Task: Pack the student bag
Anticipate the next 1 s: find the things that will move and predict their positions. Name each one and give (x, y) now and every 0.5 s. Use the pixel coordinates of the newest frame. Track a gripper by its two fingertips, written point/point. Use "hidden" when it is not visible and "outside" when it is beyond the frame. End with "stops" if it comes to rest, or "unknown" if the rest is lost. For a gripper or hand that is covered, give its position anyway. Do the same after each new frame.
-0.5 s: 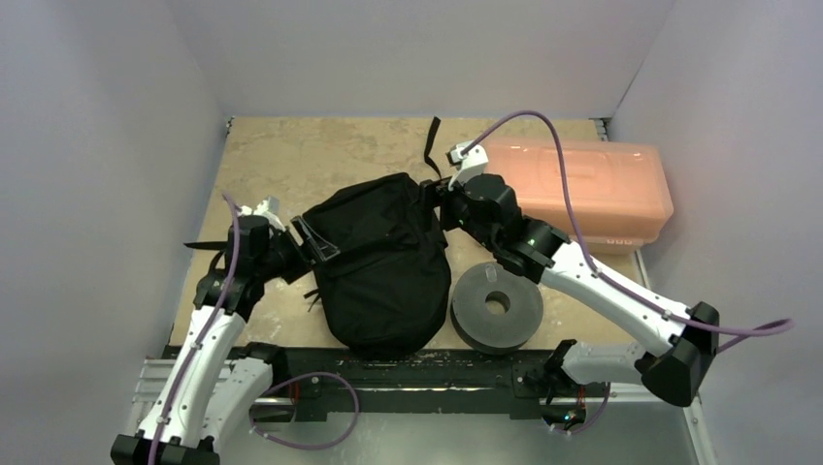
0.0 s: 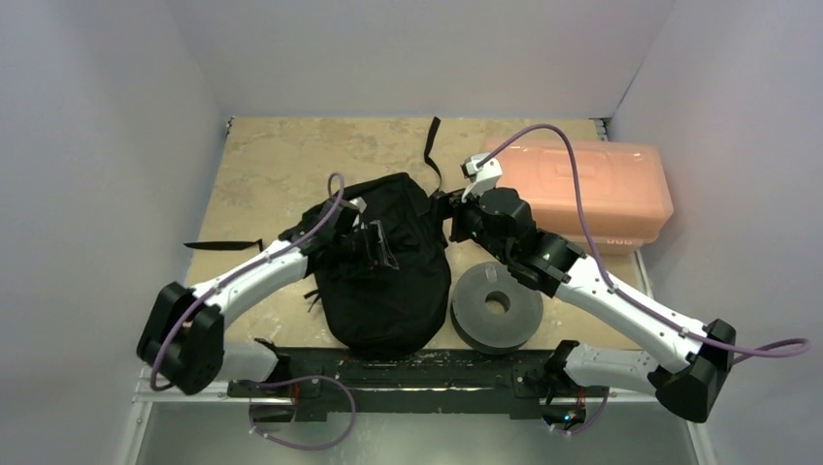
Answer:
black backpack: (378, 262) (352, 226) (350, 225)
robot's left gripper: (372, 273)/(396, 265) (339, 214)/(361, 197) (307, 169)/(339, 162)
robot's right gripper: (422, 215)/(455, 205) (433, 218)/(469, 208) (471, 188)/(515, 185)

